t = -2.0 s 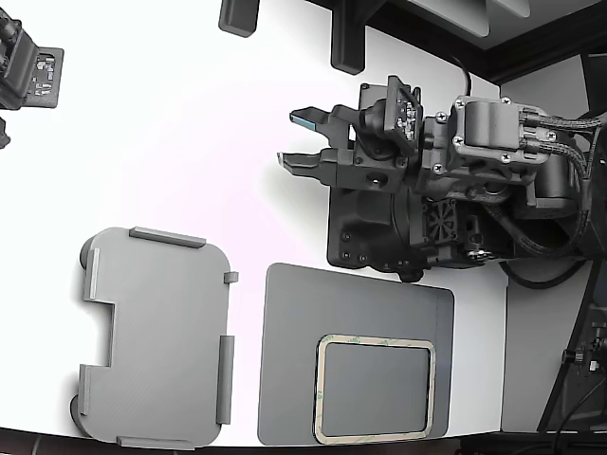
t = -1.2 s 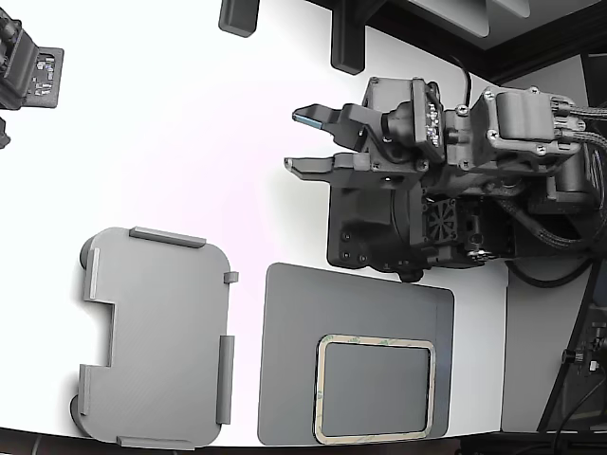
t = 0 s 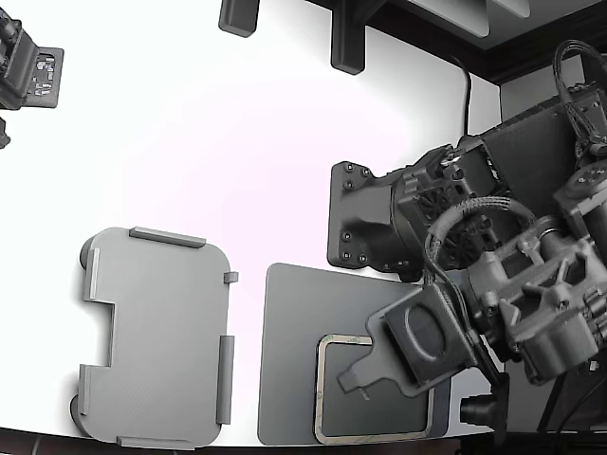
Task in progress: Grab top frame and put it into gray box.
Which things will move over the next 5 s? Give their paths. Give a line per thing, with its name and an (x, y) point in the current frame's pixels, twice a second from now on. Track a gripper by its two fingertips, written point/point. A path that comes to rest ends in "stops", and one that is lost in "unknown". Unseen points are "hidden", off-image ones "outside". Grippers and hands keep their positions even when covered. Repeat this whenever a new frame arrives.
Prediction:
black two-finger gripper: (340, 378)/(345, 390) (394, 393)/(391, 422) (410, 415)/(412, 447) (405, 424)/(410, 450) (407, 426)/(412, 449) (408, 427)/(413, 448) (403, 426)/(409, 446) (401, 426)/(405, 446) (398, 425)/(403, 445) (397, 427)/(401, 443) (400, 435)/(402, 444)

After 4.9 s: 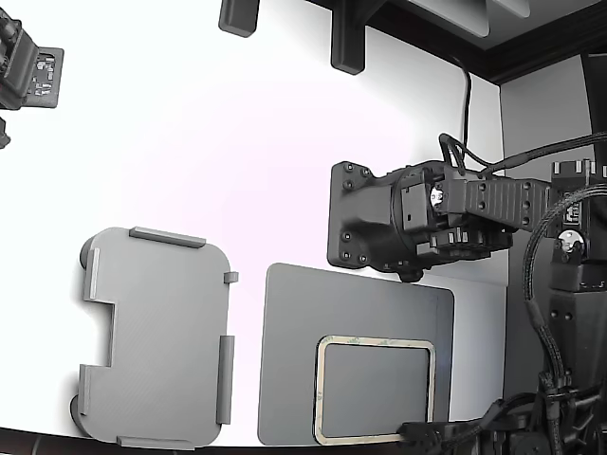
rectangular frame with tan tape: (375, 391) (390, 402) (406, 410) (353, 396) (288, 369) (198, 366) (179, 359) (164, 352) (160, 344) (160, 340) (160, 339)
black two-finger gripper: (397, 432)/(399, 442) (412, 446)/(414, 453) (434, 453)/(436, 453) (344, 389)/(347, 399) (274, 316)/(274, 330) (229, 280)/(225, 293) (223, 299)/(219, 310) (216, 304)/(211, 317) (214, 298)/(209, 311) stops

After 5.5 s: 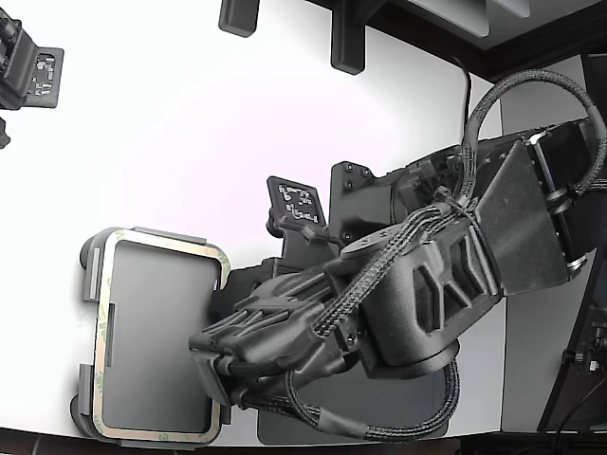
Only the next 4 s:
black two-finger gripper: (214, 293)/(210, 306) (214, 292)/(208, 308) (213, 290)/(206, 311) (212, 289)/(205, 313) (193, 260)/(182, 277) (209, 181)/(193, 202) (265, 94)/(249, 130) (289, 107)/(280, 148) (289, 113)/(280, 155)

